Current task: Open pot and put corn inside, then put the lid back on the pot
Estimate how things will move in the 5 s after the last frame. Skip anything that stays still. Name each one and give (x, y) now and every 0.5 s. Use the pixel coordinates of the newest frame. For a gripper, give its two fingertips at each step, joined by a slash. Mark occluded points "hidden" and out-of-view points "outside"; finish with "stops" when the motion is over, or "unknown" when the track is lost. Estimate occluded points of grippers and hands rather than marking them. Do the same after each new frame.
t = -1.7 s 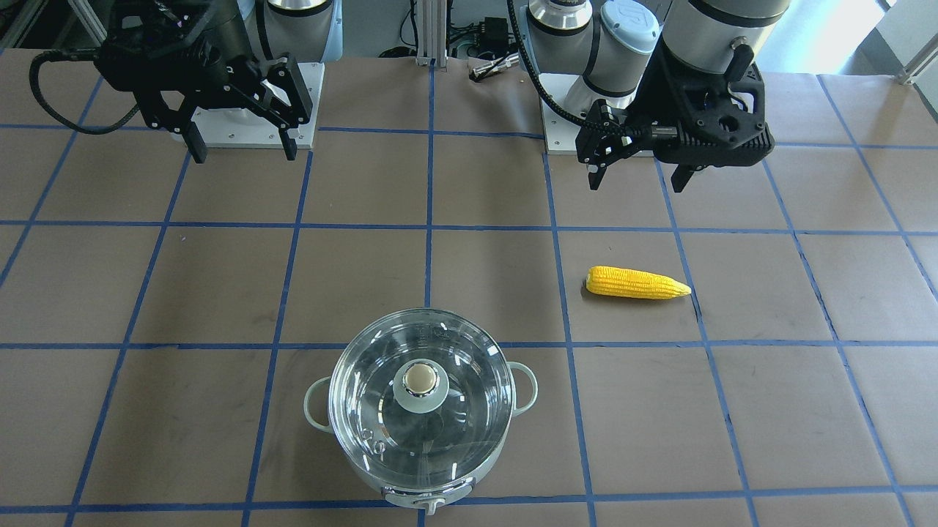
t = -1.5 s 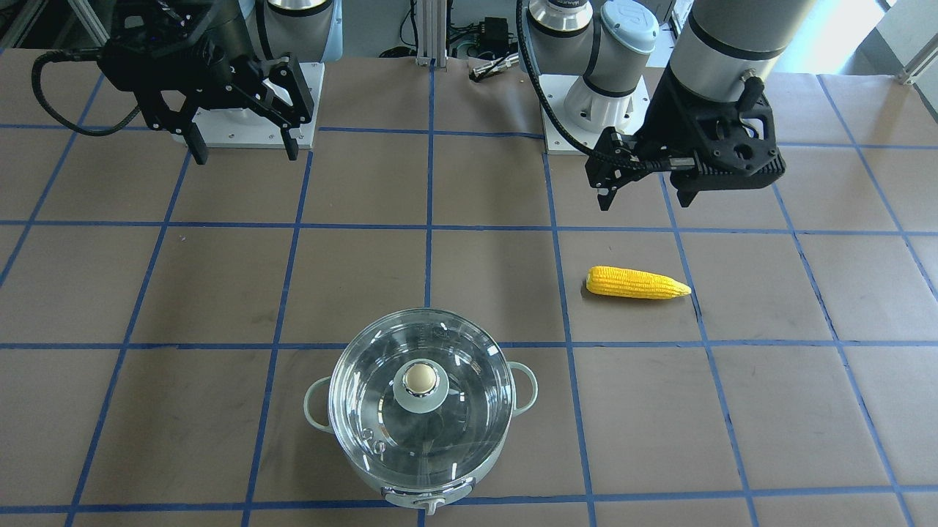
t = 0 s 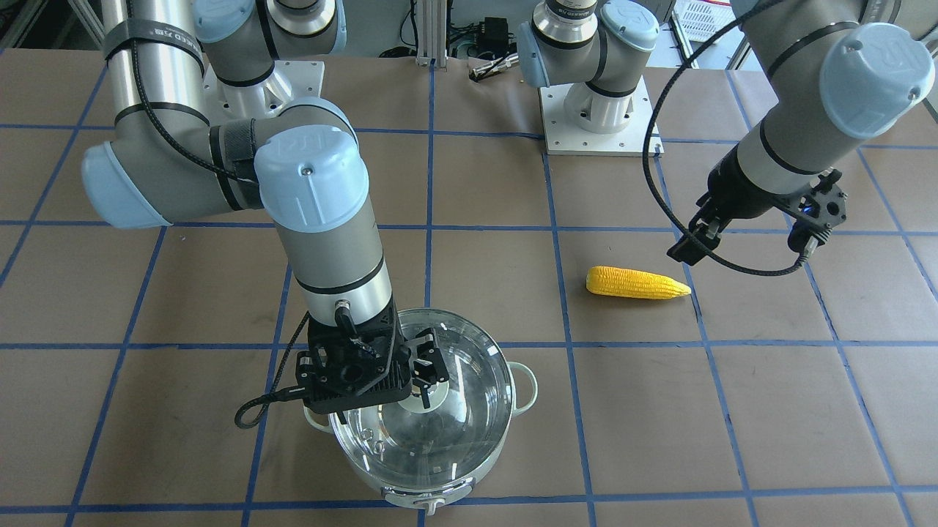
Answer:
glass pot lid with knob: (421, 397) (421, 397) (421, 397) (421, 397) (413, 391) (356, 346) (289, 275) (226, 190) (221, 184) stops
yellow corn cob: (636, 284) (636, 284) (636, 284) (636, 284) (636, 283) (639, 276) (640, 272) (648, 269) (689, 263) (687, 282) (613, 327)
robot's left gripper: (701, 209)/(676, 256) (691, 220)/(687, 272) (666, 223)/(661, 272) (648, 243)/(645, 289) (629, 243)/(626, 288) (630, 253)/(627, 297) (631, 253)/(628, 296) (627, 252)/(624, 277) (676, 243)/(675, 268) (675, 268)/(678, 289) (579, 329)/(584, 355)
robot's right gripper: (421, 407)/(344, 420) (444, 401)/(372, 415) (448, 390)/(384, 403) (438, 393)/(396, 400) (437, 392)/(399, 399) (420, 359)/(379, 366) (284, 256)/(236, 258) (237, 177)/(190, 178) (231, 170)/(184, 171) stops

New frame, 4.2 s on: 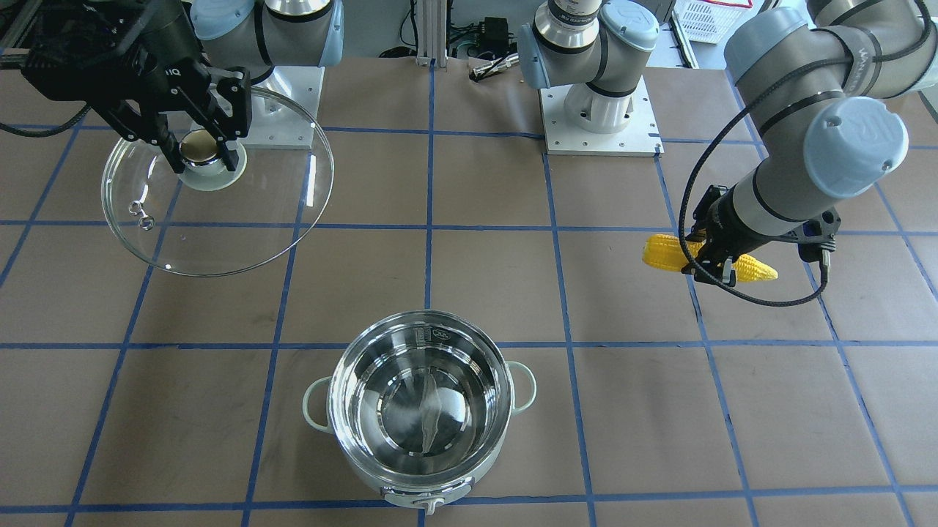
glass pot lid with knob: (218, 181) (217, 181) (216, 181) (215, 181) (213, 181) (211, 180) (210, 180) (210, 181) (242, 216) (306, 286) (371, 356)
yellow corn cob: (708, 261) (667, 302) (564, 349) (470, 393) (454, 397) (437, 402) (423, 408) (423, 420) stops
robot's left gripper: (687, 247)/(688, 271) (640, 292)/(644, 316) (524, 349)/(529, 375) (446, 384)/(451, 410) (420, 393)/(425, 417) (405, 393)/(409, 417) (403, 399)/(407, 421) (409, 380)/(418, 434) (430, 348)/(440, 416) (543, 294)/(550, 365) (669, 199)/(657, 259)
robot's right gripper: (231, 170)/(184, 171) (231, 170)/(183, 171) (230, 170)/(183, 171) (229, 171)/(181, 171) (223, 171)/(175, 173) (223, 170)/(175, 172) (223, 169)/(176, 171) (224, 169)/(177, 171) (222, 175)/(174, 178) (288, 266)/(240, 273) (396, 364)/(354, 367)

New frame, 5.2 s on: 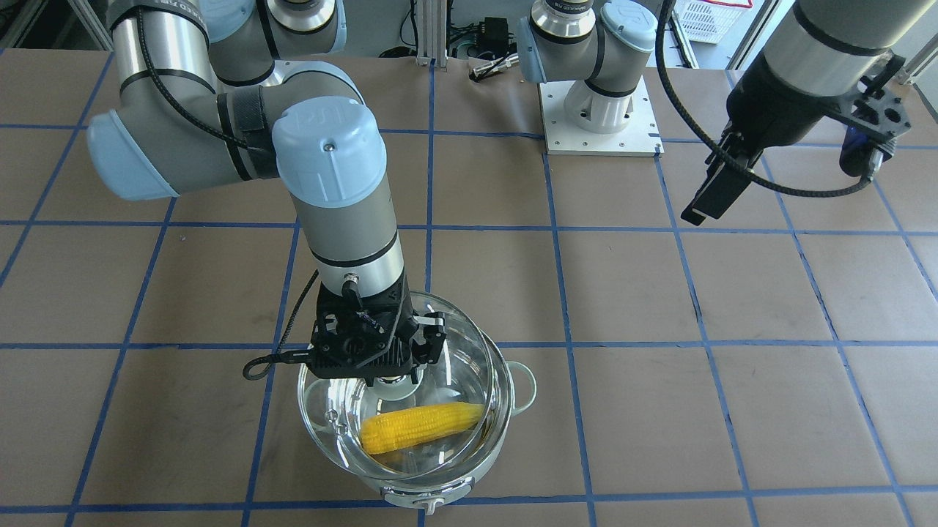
glass pot lid with knob: (397, 385) (405, 389) (414, 393) stops
robot's left gripper: (712, 169)/(690, 220) (750, 155)/(708, 195) (765, 158)/(704, 182) (729, 189)/(659, 203) (685, 207)/(613, 215) (673, 207)/(601, 212) stops
robot's right gripper: (411, 381)/(371, 383) (431, 391)/(392, 391) (435, 391)/(397, 392) (434, 396)/(396, 397) (432, 400)/(394, 401) (440, 396)/(402, 396) (440, 395)/(402, 395) (436, 395)/(399, 395) (436, 394)/(398, 394) (445, 381)/(374, 382) (351, 270)/(269, 272)

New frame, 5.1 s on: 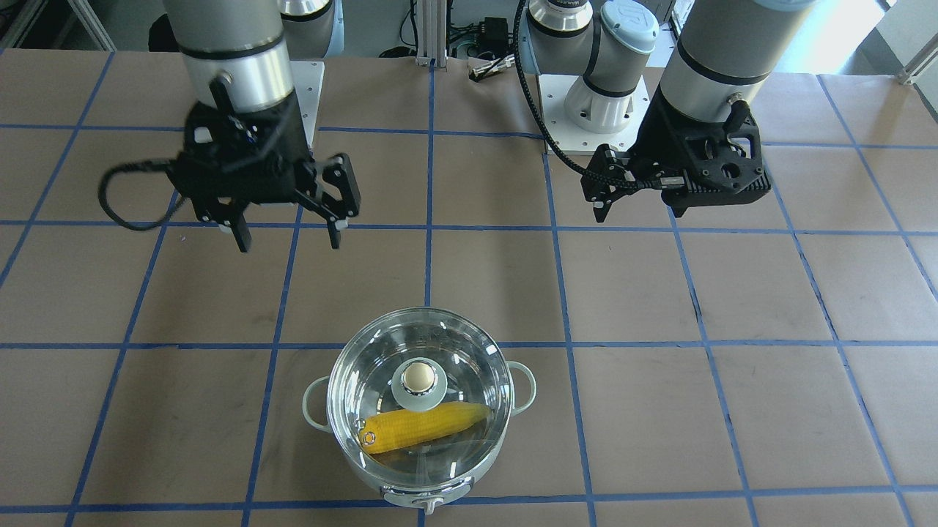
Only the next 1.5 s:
robot's right gripper: (329, 243)/(245, 244) (278, 155)/(196, 152) stops

